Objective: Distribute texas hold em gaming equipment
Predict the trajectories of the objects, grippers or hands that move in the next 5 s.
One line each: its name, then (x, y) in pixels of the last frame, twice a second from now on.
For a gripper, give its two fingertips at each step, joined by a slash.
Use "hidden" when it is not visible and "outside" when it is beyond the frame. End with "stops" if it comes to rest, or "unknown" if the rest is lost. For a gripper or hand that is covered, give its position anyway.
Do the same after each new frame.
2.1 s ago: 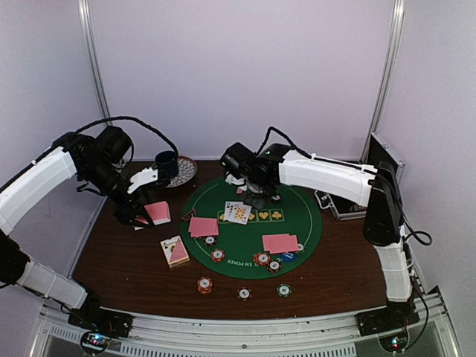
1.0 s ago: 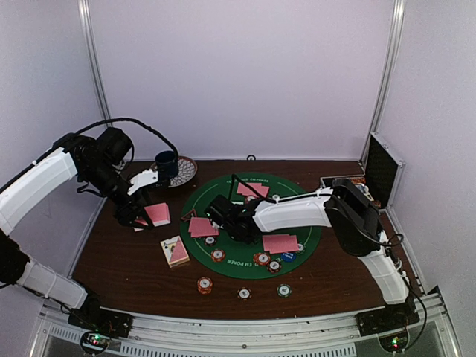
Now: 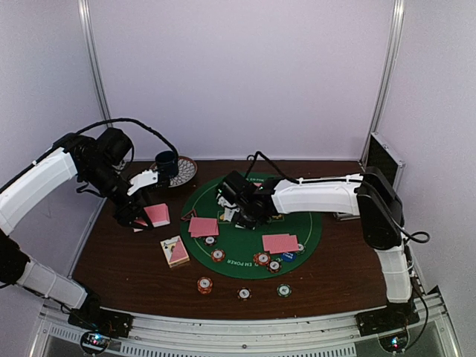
deck of red-backed cards: (152, 216) (152, 216) (152, 216) (152, 216) (152, 216) (152, 214) (152, 212) (155, 208) (157, 208) (160, 206) (161, 205)
red-backed playing card: (152, 214) (152, 214) (151, 215) (151, 214) (151, 213) (151, 212) (151, 209) (154, 206) (156, 205) (159, 204) (161, 202)
robot's left gripper: (151, 210)/(152, 228) (151, 210)/(152, 228) (151, 211)/(151, 228) (151, 210)/(151, 227) (151, 209)/(151, 226) (152, 208)/(152, 225) (150, 203)/(151, 223) (153, 202)/(155, 221) (154, 201)/(156, 220) (157, 199)/(160, 217) (159, 197)/(162, 215)
robot's right gripper: (245, 216)/(255, 195) (245, 220)/(258, 200) (245, 227)/(258, 208) (251, 223)/(266, 205) (232, 184)/(260, 173) (211, 193)/(237, 196) (206, 200)/(231, 205) (195, 194)/(219, 202) (180, 177)/(198, 194) (169, 194)/(186, 212) (159, 197)/(175, 214)

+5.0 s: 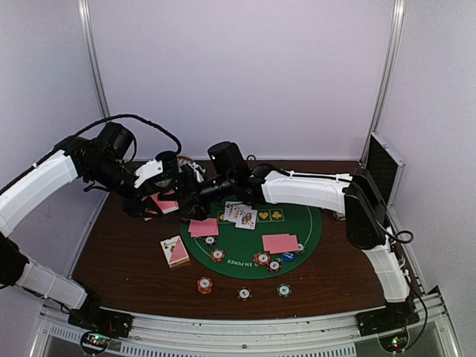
red-backed playing card: (161, 202) (164, 200) (166, 199) (166, 201) (165, 201) (165, 203) (172, 203) (175, 203) (174, 203) (182, 200) (222, 198)
robot's right gripper: (159, 198)/(175, 215) (164, 203)/(179, 216) (167, 202)/(180, 213) (173, 201)/(185, 213) (168, 193)/(180, 207) (162, 201)/(175, 214) (174, 200)/(184, 210) (181, 195)/(188, 204) (183, 193)/(187, 199) (186, 198)/(186, 198) (238, 184)/(238, 184)

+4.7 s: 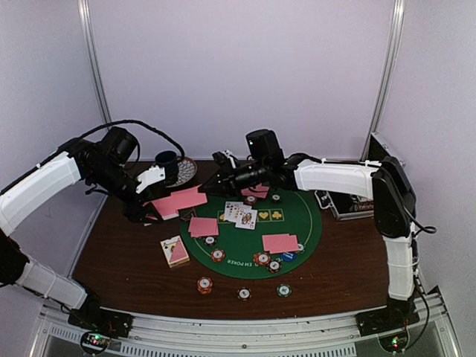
red-backed playing card: (189, 198) (252, 198) (262, 204) (272, 210) (274, 213) stops
robot's right gripper: (200, 191)/(200, 191) (260, 191)/(260, 191) (280, 204)/(280, 204) (281, 202)/(283, 204) (283, 202)/(297, 208) (218, 187)/(233, 199) (177, 189)/(190, 203) (161, 199)/(174, 213) (165, 206)/(176, 217) (176, 202)/(183, 211) (182, 199)/(185, 203)

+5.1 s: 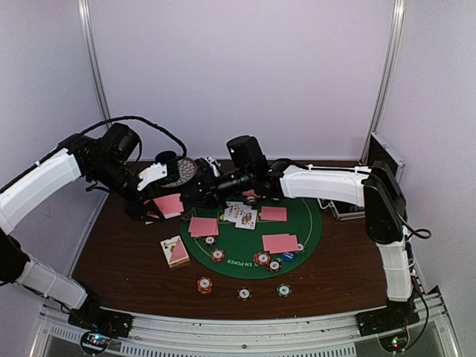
deck of red-backed cards: (164, 208) (164, 208) (162, 210) (161, 212) (161, 212) (161, 212) (161, 212) (161, 212) (164, 210) (164, 213) (163, 224)
red-backed playing card: (168, 205) (168, 204) (167, 206) (167, 208) (167, 208) (167, 209) (167, 209) (167, 208) (179, 203) (221, 197) (256, 210)
robot's left gripper: (161, 201)/(163, 219) (161, 201)/(163, 219) (161, 201)/(163, 219) (159, 205)/(161, 223) (159, 205)/(162, 223) (160, 206)/(162, 223) (160, 206)/(162, 224) (160, 206)/(162, 224) (163, 203)/(165, 221) (161, 206)/(163, 223) (160, 219)/(162, 237)
robot's right gripper: (182, 199)/(185, 203) (179, 197)/(182, 201) (181, 199)/(181, 199) (237, 184)/(237, 184) (215, 188)/(219, 196) (184, 209)/(189, 216) (178, 211)/(182, 217) (176, 212)/(177, 213) (192, 209)/(192, 209) (234, 200)/(234, 200) (280, 211)/(280, 211)

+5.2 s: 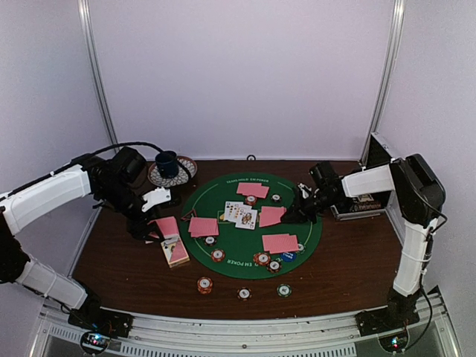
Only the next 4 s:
deck of red-backed cards: (162, 229) (155, 240) (145, 253) (146, 261) stops
robot's left gripper: (160, 222)/(162, 239) (159, 227)/(161, 244) (142, 248)/(143, 265) (145, 253)/(146, 270) (146, 246)/(148, 269) (129, 196)/(144, 213) (130, 211)/(150, 220) (124, 203)/(145, 209) (120, 206)/(142, 211)
robot's right gripper: (282, 220)/(282, 220) (282, 219)/(294, 226) (288, 199)/(310, 209) (297, 197)/(320, 208) (307, 195)/(331, 204) (360, 186)/(387, 190) (366, 203)/(391, 206) (358, 195)/(383, 197) (358, 192)/(384, 194)

